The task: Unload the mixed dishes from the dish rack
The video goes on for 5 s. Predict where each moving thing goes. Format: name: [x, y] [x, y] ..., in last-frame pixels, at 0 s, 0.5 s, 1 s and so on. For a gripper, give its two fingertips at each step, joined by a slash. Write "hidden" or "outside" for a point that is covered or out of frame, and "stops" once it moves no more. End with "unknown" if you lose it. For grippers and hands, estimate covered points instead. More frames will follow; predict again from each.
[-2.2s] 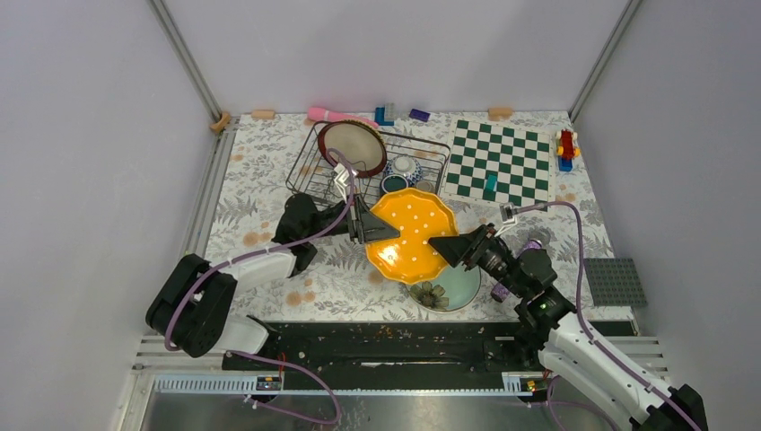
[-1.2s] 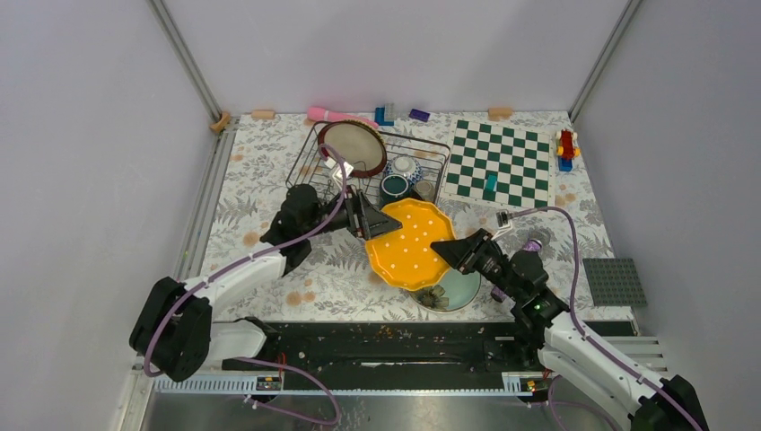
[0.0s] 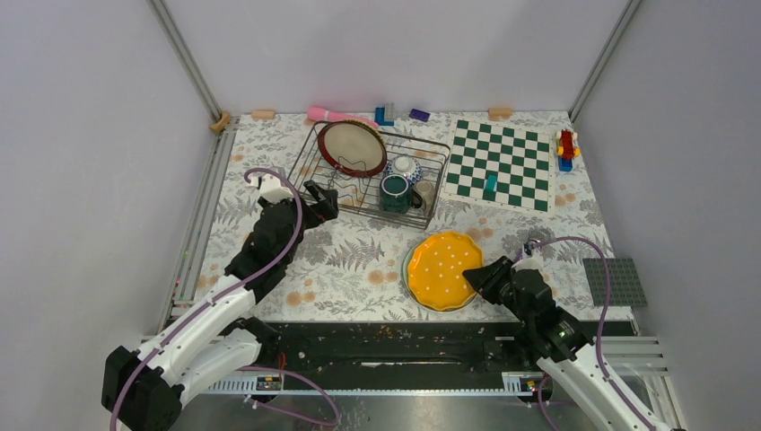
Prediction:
robot's left gripper: [304, 199]/[335, 190] [304, 201]/[335, 192] [305, 203]/[336, 194] [306, 202]/[337, 193] [306, 201]/[338, 193] [306, 200]/[338, 192] [307, 201]/[339, 193] [309, 200]/[342, 192] [331, 141]/[364, 155] [340, 102]/[350, 136] [341, 116]/[347, 148]
robot's right gripper: [464, 272]/[469, 275] [464, 271]/[469, 275] [464, 272]/[471, 278] [461, 275]/[477, 284] [459, 275]/[480, 285] [457, 281]/[481, 287] [451, 280]/[478, 285] [448, 276]/[480, 280] [452, 262]/[482, 265] stops

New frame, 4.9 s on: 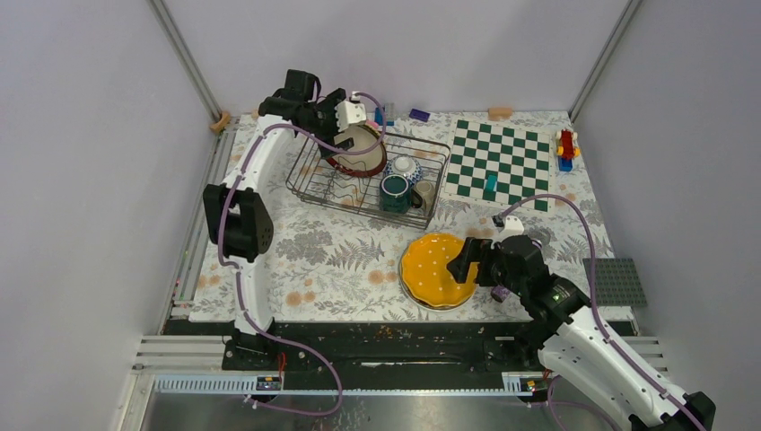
robot's left gripper: [341, 118]/[347, 150] [341, 115]/[347, 146] [347, 123]/[351, 153] [348, 132]/[349, 153] [348, 139]/[348, 155] [346, 142]/[346, 150] [345, 144]/[344, 151] [344, 146]/[343, 152] [343, 144]/[342, 150] [340, 140]/[339, 146] [337, 125]/[338, 132]

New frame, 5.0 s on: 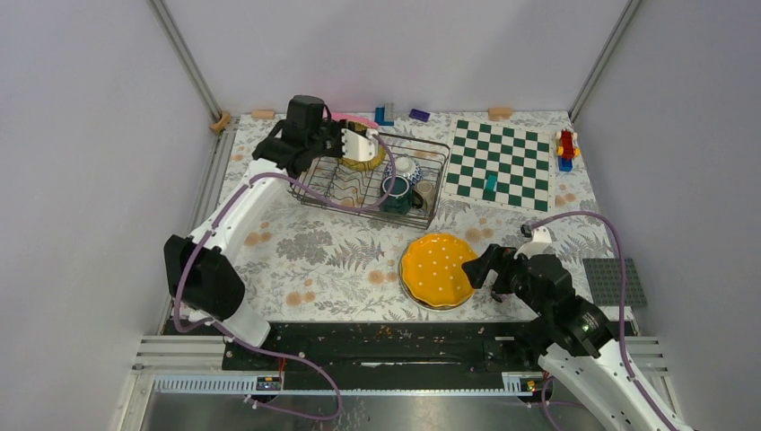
red-rimmed cream plate: [353, 138] [387, 120] [374, 114] [387, 168] [402, 203] [410, 222] [411, 229] [409, 229] [410, 243] [420, 253] [431, 256]
robot's left gripper: [336, 126]/[337, 133] [361, 116]/[365, 123] [344, 110]/[351, 112] [364, 177]/[368, 177] [381, 204]/[383, 205] [391, 212]/[392, 213] [392, 219]/[394, 220] [392, 214]/[394, 215] [375, 204]/[393, 209] [326, 195]/[355, 191] [321, 200]/[351, 195]
robot's right gripper: [463, 264]/[492, 265] [459, 265]/[487, 265] [453, 265]/[477, 262] [444, 253]/[462, 250] [440, 245]/[455, 243] [436, 239]/[448, 238] [433, 234]/[439, 234] [435, 232]/[437, 233] [436, 242]/[438, 242] [448, 256]/[451, 258] [457, 258]/[460, 261]

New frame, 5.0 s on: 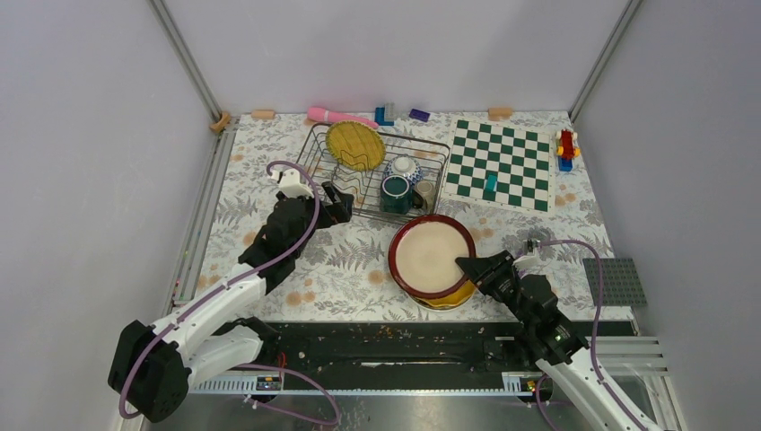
red-rimmed cream plate: [432, 256] [436, 262] [441, 264] stops
robot's left gripper: [321, 200]/[351, 195] [321, 198]/[352, 193] [321, 199]/[352, 194] [321, 199]/[352, 194] [321, 198]/[353, 193] [322, 198]/[353, 193] [322, 198]/[354, 193] [325, 187]/[359, 184] [323, 131]/[355, 136] [333, 105]/[352, 132] [335, 111]/[345, 136]
robot's right gripper: [457, 258]/[460, 261] [462, 265]/[465, 268] [465, 266]/[468, 270] [470, 270]/[473, 274] [469, 273]/[475, 281] [471, 273]/[481, 282] [471, 273]/[482, 282] [470, 266]/[488, 278] [472, 260]/[497, 271] stops

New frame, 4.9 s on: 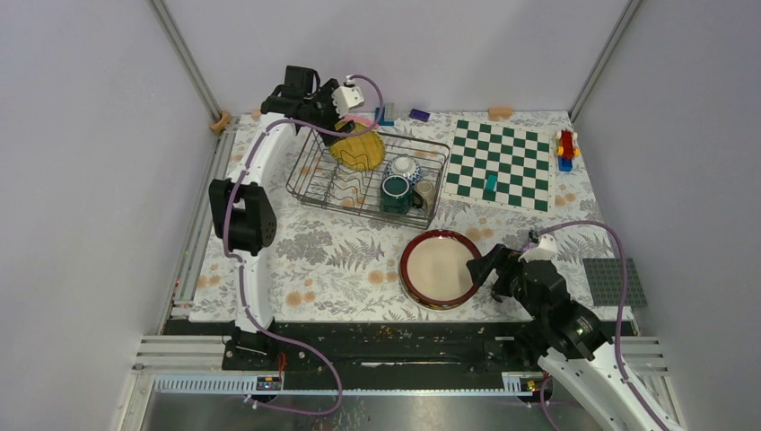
yellow woven plate: [356, 145] [356, 145] [355, 148] [354, 149] [355, 149] [353, 147] [352, 125] [362, 81] [393, 145] [420, 186] [432, 206]
robot's left gripper: [335, 110]/[346, 136] [337, 121]/[344, 138] [338, 133]/[341, 142] [336, 136]/[337, 141] [337, 141]/[337, 142] [330, 137]/[330, 138] [326, 122]/[326, 124] [338, 85]/[339, 85] [379, 169]/[379, 169] [410, 214]/[410, 214] [411, 224]/[411, 224]
robot's right gripper: [468, 262]/[496, 269] [467, 262]/[496, 268] [467, 262]/[496, 268] [468, 261]/[496, 268] [470, 259]/[497, 266] [470, 261]/[498, 267] [472, 259]/[499, 265] [466, 256]/[489, 259] [451, 253]/[469, 251] [445, 234]/[458, 234] [447, 224]/[453, 225]

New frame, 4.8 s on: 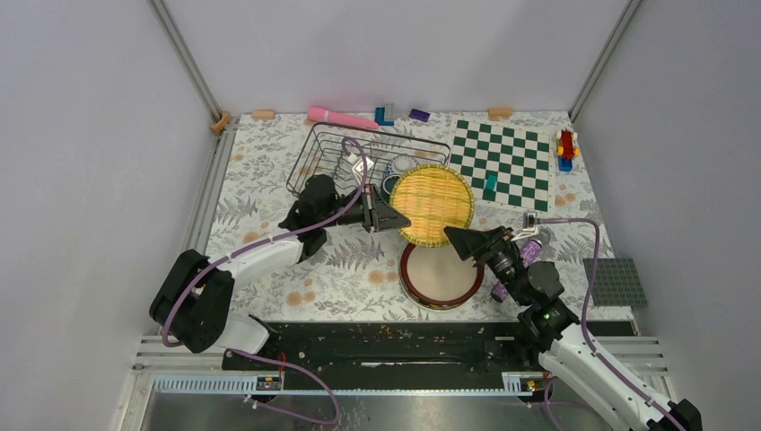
yellow woven plate: [433, 205] [432, 208] [432, 212] [436, 231] [440, 251] [444, 264] stops
robot's left gripper: [411, 221]/[411, 221] [411, 224]/[411, 224] [401, 220]/[414, 225] [357, 198]/[384, 201] [324, 196]/[357, 193] [322, 200]/[356, 198] stops
robot's right gripper: [446, 227]/[455, 227] [449, 224]/[451, 225] [450, 227]/[450, 227] [455, 242]/[455, 243] [458, 270]/[459, 270] [462, 276]/[463, 277] [462, 275]/[465, 279] [460, 274]/[470, 283] [459, 272]/[474, 283] [459, 269]/[482, 282] [463, 256]/[489, 265]

